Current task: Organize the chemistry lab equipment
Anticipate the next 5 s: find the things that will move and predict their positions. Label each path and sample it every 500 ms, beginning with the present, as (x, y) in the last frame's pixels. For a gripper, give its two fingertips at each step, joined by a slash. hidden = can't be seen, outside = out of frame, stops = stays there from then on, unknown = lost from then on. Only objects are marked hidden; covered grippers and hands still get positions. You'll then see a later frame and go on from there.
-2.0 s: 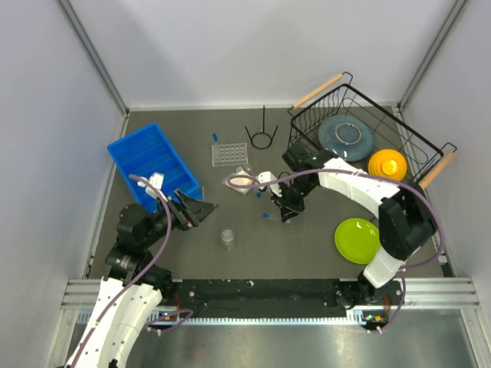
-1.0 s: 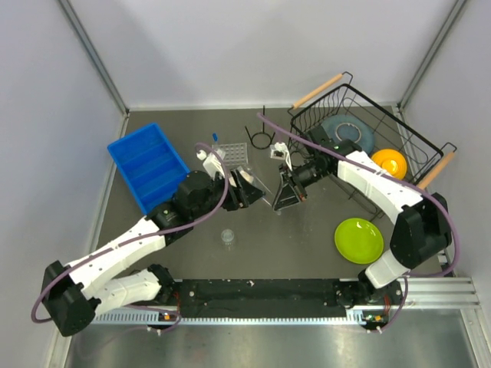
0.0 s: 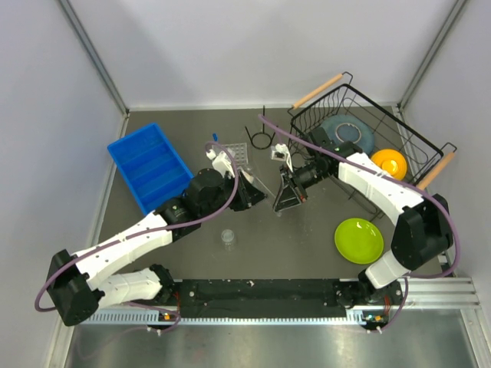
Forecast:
blue-capped test tube: (269, 205) hidden hidden hidden hidden hidden hidden hidden hidden hidden (216, 147)
robot's left gripper: (264, 196)/(266, 195) (246, 182)/(248, 182) (211, 151)/(213, 151) (212, 139)/(214, 139) (212, 136)/(214, 136) (213, 136)/(215, 136) (212, 138)/(214, 138) (213, 141)/(215, 142) (208, 142)/(219, 143) (181, 136)/(206, 136) (167, 188)/(192, 186)
robot's right gripper: (274, 209)/(274, 208) (279, 208)/(278, 200) (286, 214)/(286, 202) (289, 216)/(289, 204) (290, 215)/(290, 202) (290, 216)/(290, 203) (290, 216)/(290, 203) (290, 216)/(290, 203) (290, 216)/(291, 203) (290, 218)/(290, 205) (263, 207)/(268, 195)

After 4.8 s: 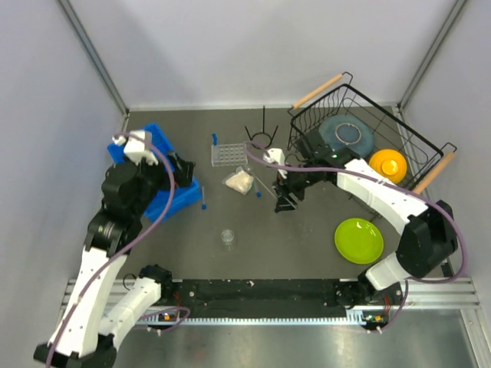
blue-capped test tube: (255, 186) hidden (255, 186) (258, 184) (260, 191) (261, 200) (263, 211) (267, 225) (269, 231) stops
robot's left gripper: (166, 162)/(192, 161) (166, 209)/(189, 205) (169, 214)/(191, 208) (172, 213)/(193, 207) (191, 216)/(208, 210) (211, 213)/(222, 208) (234, 208)/(242, 202) (259, 215)/(265, 213) (263, 231)/(268, 231) (267, 234)/(268, 234) (266, 236)/(267, 236)
robot's right gripper: (274, 210)/(277, 197) (256, 198)/(264, 190) (253, 190)/(260, 185) (258, 189)/(261, 187) (260, 192)/(261, 191) (261, 194)/(262, 193) (267, 213)/(267, 211) (273, 229)/(273, 228) (275, 229)/(275, 228) stops

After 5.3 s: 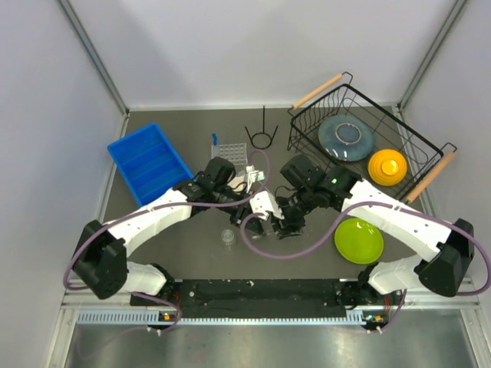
blue-capped test tube: (268, 233) (265, 213) (257, 182) (254, 178) (252, 176) (252, 176) (252, 174) (251, 172) (252, 173) (257, 182) (263, 196)
robot's left gripper: (265, 235)/(266, 235) (264, 216)/(265, 216) (257, 184)/(258, 185) (253, 181)/(254, 181) (252, 179)/(253, 179) (254, 179)/(255, 179) (251, 176)/(252, 175) (252, 175)/(254, 175) (251, 177)/(259, 175) (225, 173)/(241, 171) (247, 181)/(259, 182)
robot's right gripper: (278, 236)/(273, 222) (286, 200)/(286, 187) (265, 183)/(267, 178) (257, 171)/(258, 171) (252, 171)/(253, 172) (250, 170)/(251, 171) (248, 170)/(249, 171) (248, 170)/(249, 171) (249, 171)/(249, 171) (254, 179)/(255, 179) (259, 195)/(259, 194)

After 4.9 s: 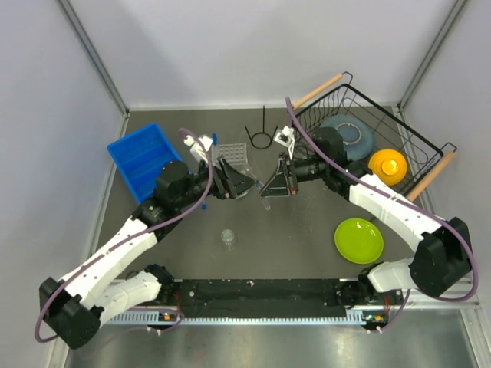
blue-capped test tube: (263, 195) (263, 197) (263, 198) (263, 198) (263, 199) (260, 196) (250, 186) hidden hidden hidden hidden
robot's left gripper: (245, 179)/(257, 180) (256, 186)/(264, 187) (257, 186)/(263, 187) (260, 187)/(264, 188) (258, 189)/(262, 189) (260, 189)/(262, 189) (238, 171)/(240, 171) (213, 147)/(216, 147) (209, 143)/(211, 143) stops
robot's right gripper: (259, 194)/(259, 193) (260, 196)/(260, 195) (259, 198)/(259, 197) (260, 199)/(260, 198) (260, 198)/(260, 197) (260, 198)/(260, 196) (272, 208)/(272, 192) (287, 215)/(288, 195) (289, 219)/(290, 199) stops

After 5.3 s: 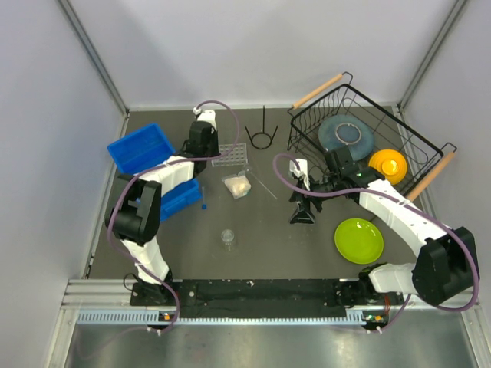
blue-capped test tube: (203, 198) (203, 198) (203, 198) (203, 198) hidden hidden (206, 198) (211, 196) (237, 202) (269, 220) (279, 229)
robot's left gripper: (212, 145)/(214, 145) (210, 146)/(216, 146) (199, 142)/(215, 141) (194, 166)/(210, 166) (202, 206)/(214, 204) (199, 207)/(212, 204) (204, 199)/(207, 198) (208, 196)/(209, 196) (239, 201)/(240, 201) (273, 227)/(273, 227) (278, 230)/(279, 230)
robot's right gripper: (289, 220)/(290, 201) (289, 220)/(290, 201) (290, 220)/(291, 200) (293, 216)/(295, 197) (296, 213)/(299, 194) (296, 212)/(300, 194) (297, 212)/(300, 194) (298, 214)/(299, 195) (301, 213)/(295, 184) (297, 227)/(282, 200) (290, 228)/(287, 224)

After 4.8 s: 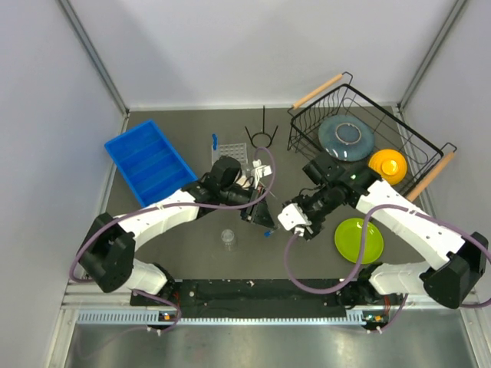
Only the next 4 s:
blue-capped test tube: (277, 226) (279, 230) (280, 230) (281, 228) (280, 219) (279, 205) (278, 202) (275, 200) hidden
robot's left gripper: (277, 228)/(277, 228) (279, 230)/(279, 230) (279, 231)/(280, 231) (277, 226)/(280, 227) (254, 202)/(262, 208) (264, 196)/(275, 202) (272, 193)/(280, 196) (277, 196)/(279, 196) (238, 177)/(240, 177)
robot's right gripper: (296, 234)/(286, 220) (288, 226)/(286, 224) (287, 230)/(285, 226) (286, 230)/(285, 229) (286, 218)/(286, 217) (281, 211)/(281, 210) (281, 210)/(281, 209) (281, 211)/(280, 209) (293, 206)/(294, 191)

